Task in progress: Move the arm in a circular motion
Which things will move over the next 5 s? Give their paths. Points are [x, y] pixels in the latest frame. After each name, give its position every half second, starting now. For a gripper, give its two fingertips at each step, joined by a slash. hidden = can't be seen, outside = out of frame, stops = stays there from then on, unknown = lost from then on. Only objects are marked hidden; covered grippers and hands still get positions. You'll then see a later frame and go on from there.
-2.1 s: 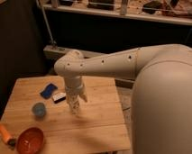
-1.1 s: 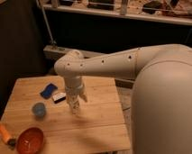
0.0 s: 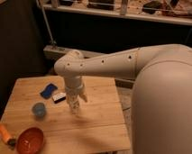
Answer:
robot's right gripper: [68, 101]/[86, 99] [68, 101]/[86, 99] [68, 105]/[88, 102] [76, 109]/[96, 106] [94, 107]/[114, 107] [105, 93]/[124, 96] [102, 78]/[120, 80] [94, 72]/[110, 73] [79, 71]/[95, 69] [63, 75]/[80, 70] [50, 84]/[66, 76]

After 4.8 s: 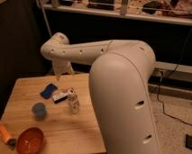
robot's right gripper: [55, 79]/[71, 73] [44, 90]/[60, 81] [39, 107]/[54, 93] [39, 126]/[54, 107] [59, 131]/[75, 116] [86, 120]/[103, 111] [111, 98]/[130, 96] [109, 79]/[127, 80] [98, 74]/[114, 74] [82, 73]/[98, 71] [66, 76]/[82, 72]

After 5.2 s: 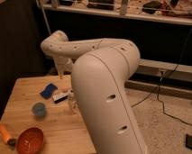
robot's right gripper: [59, 78]/[75, 73] [46, 86]/[62, 79] [41, 103]/[57, 91] [41, 121]/[56, 104] [57, 130]/[73, 115] [79, 127]/[97, 117] [101, 119]/[120, 116] [103, 102]/[121, 100] [99, 87]/[116, 86] [81, 83]/[97, 81] [61, 84]/[78, 80]

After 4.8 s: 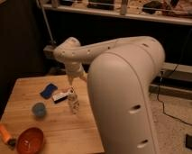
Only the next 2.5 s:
robot's right gripper: [68, 83]/[84, 80] [51, 87]/[67, 81] [41, 96]/[57, 86] [45, 114]/[61, 101] [57, 126]/[73, 111] [77, 122]/[94, 112]

